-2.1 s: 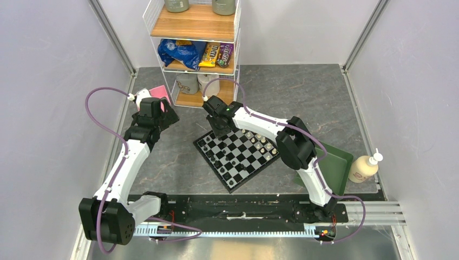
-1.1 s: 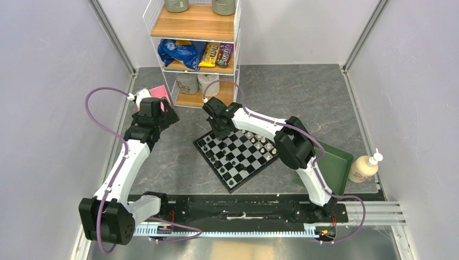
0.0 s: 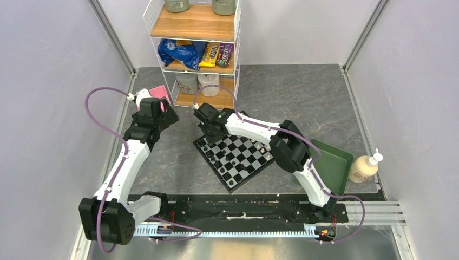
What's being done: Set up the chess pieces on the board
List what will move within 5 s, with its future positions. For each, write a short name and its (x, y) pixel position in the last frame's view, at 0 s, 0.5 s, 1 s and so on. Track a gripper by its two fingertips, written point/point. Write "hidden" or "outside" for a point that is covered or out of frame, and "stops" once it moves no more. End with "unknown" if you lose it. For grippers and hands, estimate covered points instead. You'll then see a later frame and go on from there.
robot's right gripper: (211, 143)/(211, 143) (209, 144)/(213, 142) (215, 139)/(221, 136) (222, 141)/(227, 139) (223, 142)/(226, 141) (223, 143)/(225, 142) (223, 143)/(225, 143) (223, 144)/(224, 144) (216, 149)/(217, 149) stops

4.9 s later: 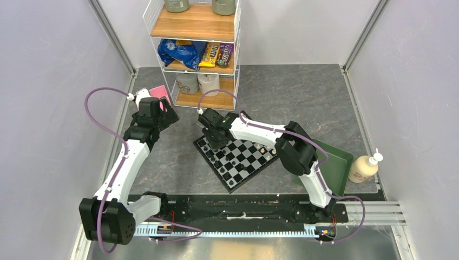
robot's right gripper: (213, 149)/(217, 147) (216, 144)/(221, 142) (221, 148)/(224, 146) (222, 149)/(224, 148) (222, 150)/(225, 149) (223, 151)/(224, 150) (220, 154)/(221, 154) (220, 154)/(221, 153) (218, 154)/(221, 153) (218, 153)/(224, 150) (226, 156)/(230, 154)

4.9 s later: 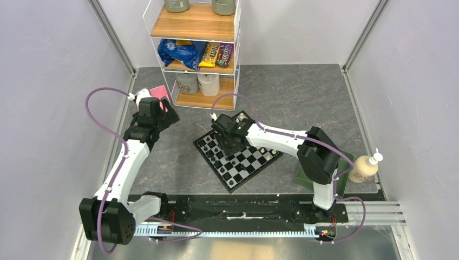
robot's right gripper: (225, 156)/(230, 153) (225, 157)/(228, 156) (226, 158)/(227, 158) (225, 160)/(225, 160) (223, 160)/(226, 159) (224, 156)/(228, 154) (228, 161)/(233, 159) (231, 162)/(233, 161) (232, 162)/(232, 162) (230, 164)/(230, 164) (228, 163)/(228, 163)

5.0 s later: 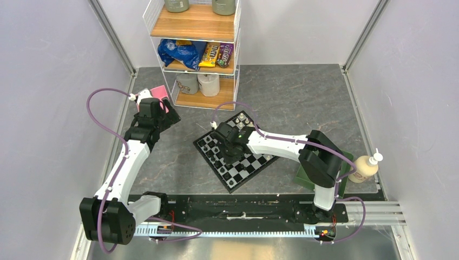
robot's left gripper: (158, 125)/(176, 115) (158, 125)/(176, 115) (158, 124)/(176, 114) (159, 125)/(177, 114) (157, 117)/(174, 105) (160, 130)/(177, 118) stops
robot's right gripper: (228, 163)/(228, 163) (227, 164)/(229, 163) (223, 160)/(234, 154) (230, 148)/(248, 142) (230, 148)/(247, 143) (236, 158)/(246, 154) (238, 165)/(244, 163) (240, 166)/(244, 164) (241, 166)/(243, 165) (241, 165)/(241, 165) (236, 168)/(236, 168)

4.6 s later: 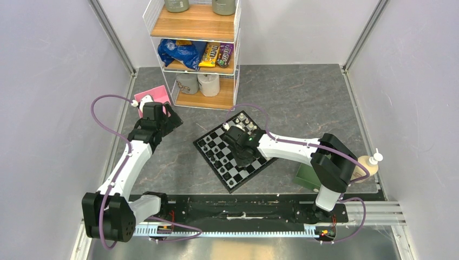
robot's right gripper: (241, 165)/(241, 165) (235, 169)/(235, 169) (234, 170)/(234, 170) (233, 170)/(233, 170) (233, 170)/(233, 170) (233, 170)/(233, 170) (233, 171)/(233, 171) (229, 169)/(236, 165) (238, 160)/(246, 157) (240, 167)/(245, 165) (243, 168)/(246, 167)

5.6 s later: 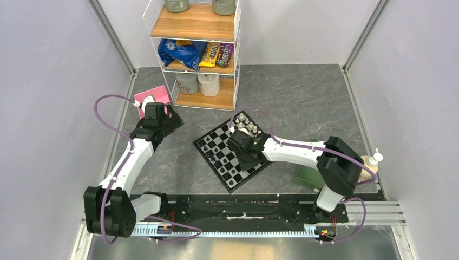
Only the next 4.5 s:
robot's right gripper: (243, 169)/(246, 168) (243, 168)/(247, 167) (244, 167)/(244, 167) (239, 171)/(239, 171) (236, 175)/(236, 175) (237, 176)/(237, 176) (234, 177)/(240, 175) (232, 173)/(245, 166) (258, 138)/(278, 136) (296, 122)/(314, 130)

